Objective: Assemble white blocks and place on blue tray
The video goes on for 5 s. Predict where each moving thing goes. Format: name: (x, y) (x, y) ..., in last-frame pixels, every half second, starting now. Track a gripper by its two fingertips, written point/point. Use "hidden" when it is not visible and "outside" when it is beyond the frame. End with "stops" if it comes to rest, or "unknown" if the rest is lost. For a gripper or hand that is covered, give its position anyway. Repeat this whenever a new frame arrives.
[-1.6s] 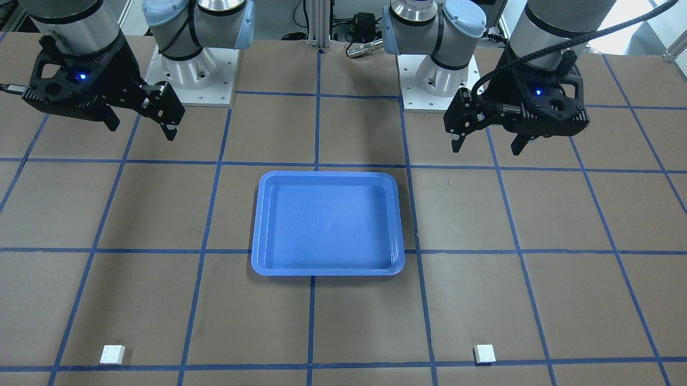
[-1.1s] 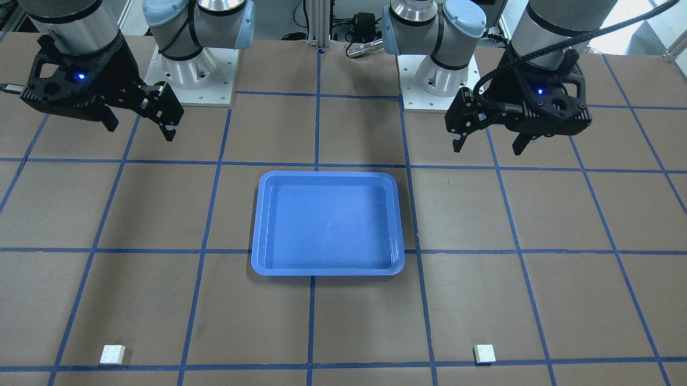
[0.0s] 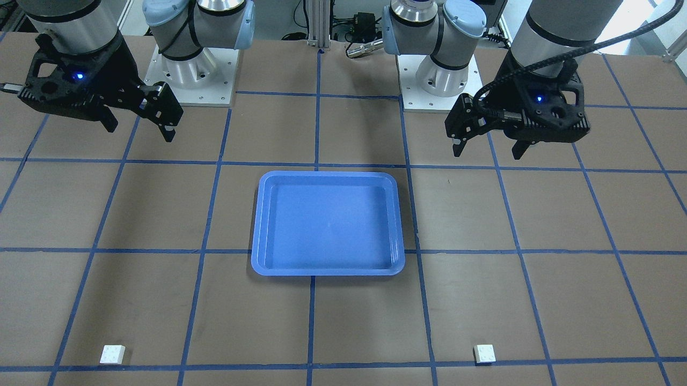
robot's left gripper: (511, 157)/(457, 154) (517, 168)/(463, 167) (513, 172)/(460, 170) (510, 178)/(457, 175) (506, 211)/(455, 207) (521, 275)/(470, 270) (537, 294)/(490, 292) (522, 316)/(478, 315) (517, 343)/(475, 345) (500, 349)/(459, 351) (503, 350)/(461, 352)
robot's right gripper: (170, 138)/(118, 129) (168, 141)/(115, 133) (141, 147)/(86, 143) (116, 176)/(62, 178) (104, 216)/(51, 234) (96, 235)/(46, 259) (93, 251)/(44, 284) (89, 259)/(46, 297) (75, 289)/(38, 334) (86, 310)/(55, 357) (86, 324)/(60, 372)

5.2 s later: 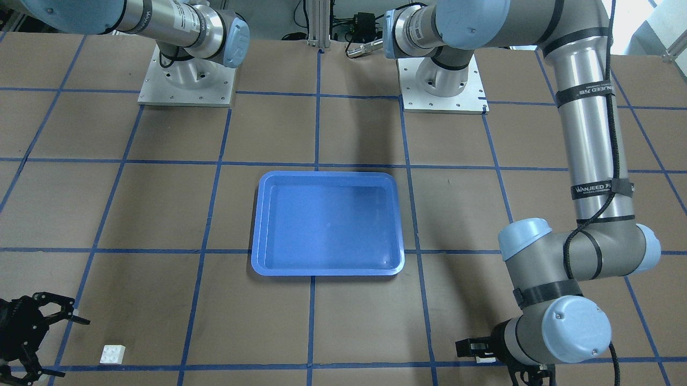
small white block: (484, 354) (484, 354) (484, 354) (463, 323) (437, 284) (420, 257) hidden (340, 212) hidden hidden hidden
robot's left gripper: (505, 350)/(464, 351) (505, 350)/(468, 351) (499, 350)/(471, 350) (493, 346)/(477, 347) (467, 312)/(450, 312) (407, 238)/(391, 236) (364, 216)/(350, 215) (346, 210)/(332, 209) stops
robot's right gripper: (87, 325)/(64, 373) (96, 319)/(77, 366) (98, 318)/(80, 366) (96, 321)/(77, 369) (98, 322)/(77, 370) (98, 323)/(78, 371) (97, 323)/(77, 371) (106, 323)/(87, 371) (108, 321)/(91, 369) (113, 321)/(98, 367) (115, 323)/(101, 366)

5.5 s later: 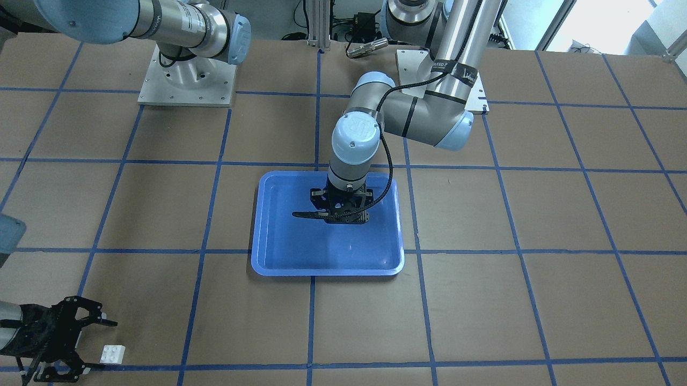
small white block: (113, 354) (114, 349) (121, 341) (162, 308) (211, 269) (244, 242) (276, 216) (293, 209) (307, 211) (318, 214) (321, 213)
robot's left gripper: (348, 213)/(328, 213) (367, 216)/(331, 217) (383, 207)/(346, 206) (382, 212)/(348, 211) (369, 210)/(361, 210) (362, 204)/(362, 204) (358, 209)/(357, 209) (352, 208)/(351, 208) stops
robot's right gripper: (115, 327)/(102, 365) (110, 340)/(104, 357) (116, 332)/(110, 350) (146, 314)/(138, 333) (206, 263)/(202, 281) (244, 216)/(241, 231) (281, 202)/(280, 216) (294, 201)/(294, 214) (307, 205)/(307, 217) (313, 207)/(314, 219) (315, 206)/(315, 218)

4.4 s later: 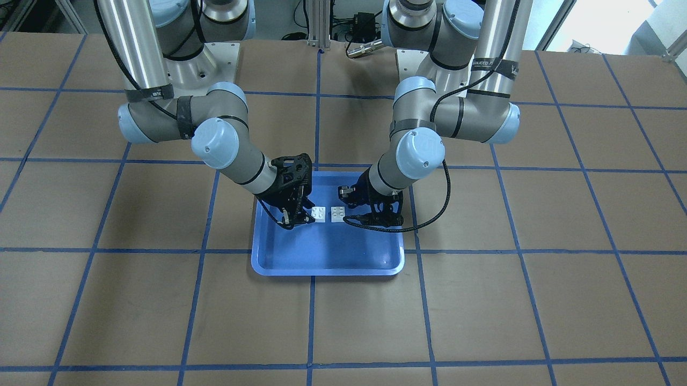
robot's right gripper: (312, 207)/(312, 219) (315, 206)/(315, 218) (316, 205)/(316, 217) (318, 204)/(319, 216) (319, 204)/(319, 216) (319, 203)/(318, 217) (319, 201)/(318, 218) (317, 195)/(313, 225) (303, 201)/(284, 232) (276, 204)/(244, 231) (234, 200)/(187, 215)

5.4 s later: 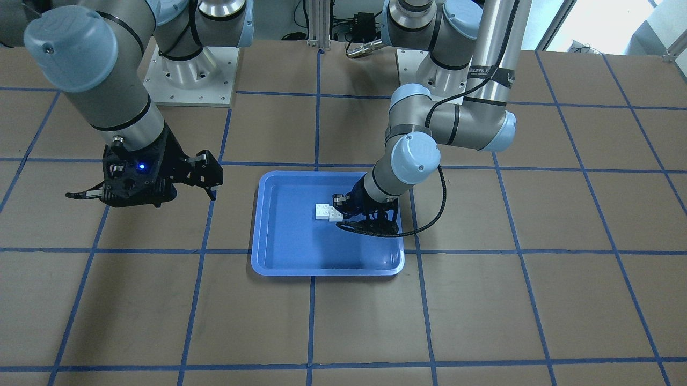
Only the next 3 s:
robot's left gripper: (345, 215)/(344, 215) (345, 216)/(344, 216) (358, 220)/(358, 220) (388, 213)/(388, 213) (418, 184)/(415, 184) (469, 158)/(427, 156) (497, 138)/(444, 136)
robot's right gripper: (213, 195)/(163, 202) (194, 174)/(143, 171) (181, 143)/(131, 132) (174, 139)/(126, 124) (178, 136)/(127, 126) stops

